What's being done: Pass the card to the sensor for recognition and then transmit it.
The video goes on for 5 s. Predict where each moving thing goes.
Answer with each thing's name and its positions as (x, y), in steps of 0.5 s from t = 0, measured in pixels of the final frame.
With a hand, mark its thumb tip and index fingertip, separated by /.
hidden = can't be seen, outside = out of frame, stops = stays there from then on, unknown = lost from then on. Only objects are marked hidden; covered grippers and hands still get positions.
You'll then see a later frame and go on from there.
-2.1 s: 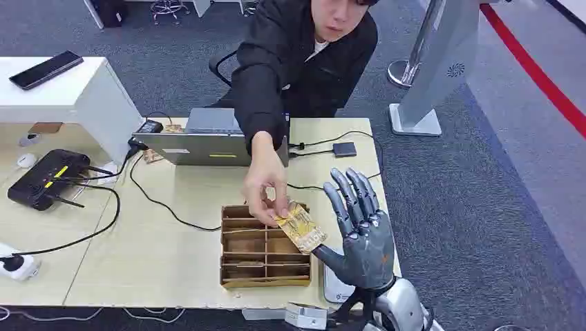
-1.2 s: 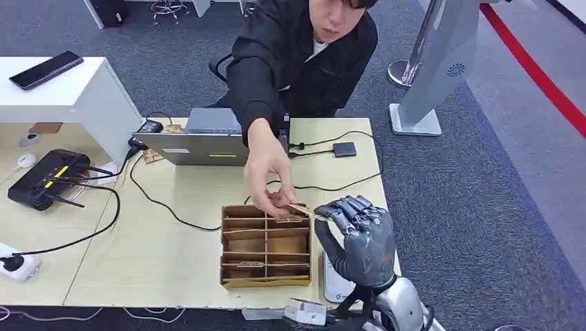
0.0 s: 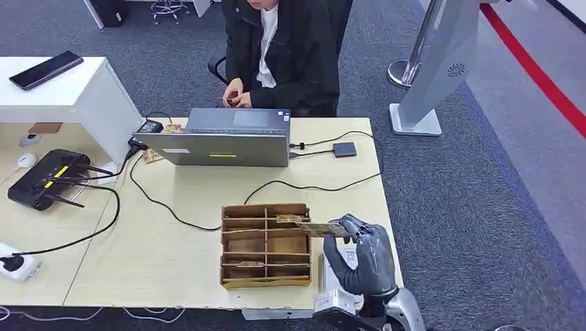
yellow printed card: (323, 230) (326, 235) (329, 240) (332, 246) (335, 251) (339, 257) (341, 261) (343, 265) stops
gray robot hand: (329, 237)/(331, 222) (331, 242)/(335, 228) (334, 247)/(340, 234) (337, 252)/(343, 239) (339, 258)/(346, 244) (342, 263)/(349, 250) (344, 267)/(352, 253) (345, 270)/(353, 257) stops

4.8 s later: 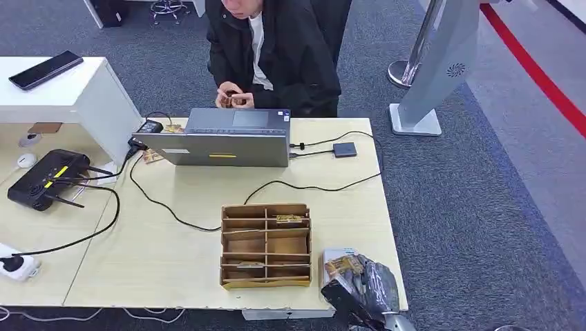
yellow printed card: (345, 266) (347, 265) (348, 264) (348, 263) (349, 263) (353, 255) (354, 245) (354, 232) (354, 213) (351, 194) (341, 176)
gray robot hand: (348, 272)/(355, 258) (350, 270)/(357, 257) (351, 269)/(358, 256) (351, 269)/(358, 256) (353, 268)/(360, 255) (356, 261)/(365, 248) (357, 251)/(367, 239) (358, 238)/(367, 227) (358, 219)/(364, 208) (355, 201)/(359, 189) (345, 184)/(351, 171)
human hand on the right: (232, 96)/(233, 104) (232, 98)/(233, 107) (233, 96)/(238, 107) (233, 96)/(234, 105) (233, 94)/(233, 102) (235, 100)/(237, 106) (234, 89)/(232, 98) (258, 67)/(255, 55) (284, 120)/(293, 119) (305, 165)/(323, 172) (309, 182)/(327, 181)

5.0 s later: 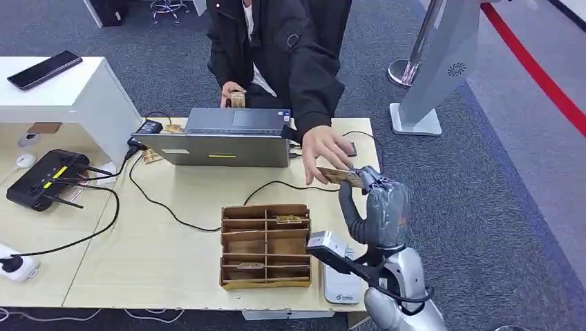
yellow printed card: (341, 176) (328, 165) (327, 118) (286, 92) hidden hidden hidden hidden hidden hidden hidden
gray robot hand: (345, 184)/(351, 171) (327, 183)/(335, 164) (308, 195)/(335, 146) (298, 205)/(334, 139) (298, 217)/(328, 144) (290, 239)/(308, 163) (269, 257)/(288, 182) (270, 254)/(278, 189) (273, 250)/(272, 190) (274, 247)/(267, 190) (275, 245)/(265, 190)
human hand on the left: (244, 91)/(230, 97) (244, 91)/(230, 97) (244, 90)/(230, 97) (247, 82)/(235, 91) (249, 84)/(240, 92) (223, 94)/(211, 98) (187, 120)/(168, 144) (181, 127)/(164, 149) stops
human hand on the right: (309, 182)/(327, 181) (314, 171)/(318, 157) (319, 114)/(324, 106) (285, 85)/(285, 88) (248, 88)/(244, 97) (242, 92)/(235, 104) stops

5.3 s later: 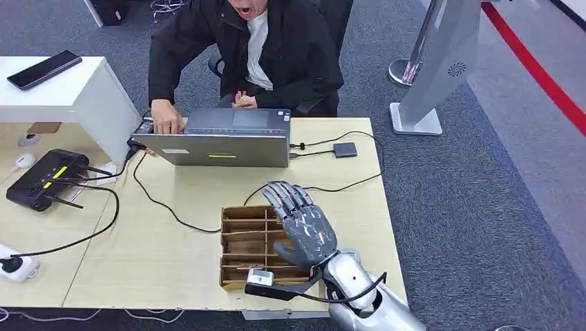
small tan printed card: (156, 148) hidden hidden hidden hidden hidden hidden (185, 89) hidden hidden hidden
gray robot hand: (277, 245)/(265, 190) (277, 244)/(266, 190) (277, 240)/(267, 192) (279, 237)/(269, 197) (279, 236)/(270, 200) (280, 236)/(271, 202) (281, 236)/(272, 204) (282, 236)/(274, 207) (283, 233)/(278, 211) (284, 231)/(282, 216) (284, 228)/(282, 219)
human hand on the left: (183, 126)/(165, 146) (181, 127)/(169, 141) (181, 127)/(172, 138) (184, 126)/(177, 136) (185, 125)/(178, 134) (187, 112)/(180, 121) (190, 96)/(181, 105) (193, 80)/(183, 89) (215, 78)/(207, 86) (237, 76)/(230, 83) (252, 63)/(246, 70)
human hand on the right: (239, 92)/(233, 105) (239, 92)/(233, 105) (238, 93)/(232, 105) (239, 93)/(232, 105) (239, 92)/(232, 105) (238, 92)/(231, 103) (238, 91)/(230, 100) (237, 91)/(229, 97) (239, 84)/(231, 92) (241, 78)/(233, 88) (247, 58)/(241, 69)

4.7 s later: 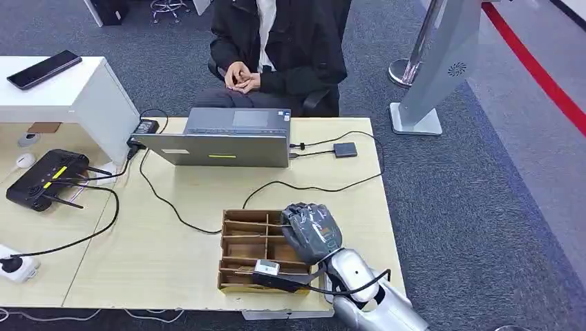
small yellow ticket: hidden hidden (277, 221) (276, 208) (275, 194) (274, 181) (277, 163) (280, 149) hidden hidden hidden
gray robot hand: (285, 230)/(284, 218) (283, 227)/(281, 219) (277, 226)/(276, 217) (277, 215)/(276, 207) (277, 205)/(276, 197) (277, 194)/(277, 187) (281, 176)/(281, 167) (283, 166)/(285, 150) (276, 189)/(294, 147) (269, 211)/(302, 144) (287, 229)/(306, 162)
human hand on the left: (246, 75)/(240, 82) (256, 55)/(251, 62) (274, 71)/(267, 83) (267, 69)/(260, 82) (260, 66)/(253, 81) (254, 64)/(246, 80) (264, 107)/(260, 118) (272, 138)/(269, 145) (265, 116)/(261, 124) (258, 95)/(253, 103) (254, 94)/(248, 101)
human hand on the right: (242, 75)/(234, 86) (251, 47)/(245, 58) (264, 72)/(256, 84) (263, 75)/(255, 85) (262, 77)/(255, 86) (262, 80)/(254, 87) (269, 84)/(262, 92) (274, 86)/(268, 96) (271, 81)/(263, 91) (268, 77)/(258, 87) (268, 79)/(256, 90)

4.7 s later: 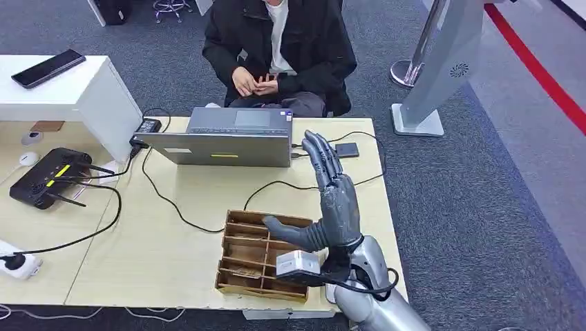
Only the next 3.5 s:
gray robot hand: (266, 220)/(305, 143) (301, 234)/(307, 176) (329, 247)/(309, 205) (336, 259)/(314, 218) (343, 270)/(318, 231) (347, 274)/(320, 236) stops
human hand on the left: (255, 87)/(250, 94) (253, 99)/(246, 106) (251, 107)/(243, 114) (250, 104)/(239, 109) (249, 100)/(235, 104) (263, 94)/(254, 106) (275, 80)/(267, 100) (278, 81)/(274, 97)
human hand on the right: (267, 75)/(255, 85) (268, 81)/(256, 93) (269, 86)/(258, 99) (271, 86)/(259, 98) (272, 85)/(260, 97) (273, 85)/(262, 95) (272, 85)/(264, 92) (274, 86)/(266, 91)

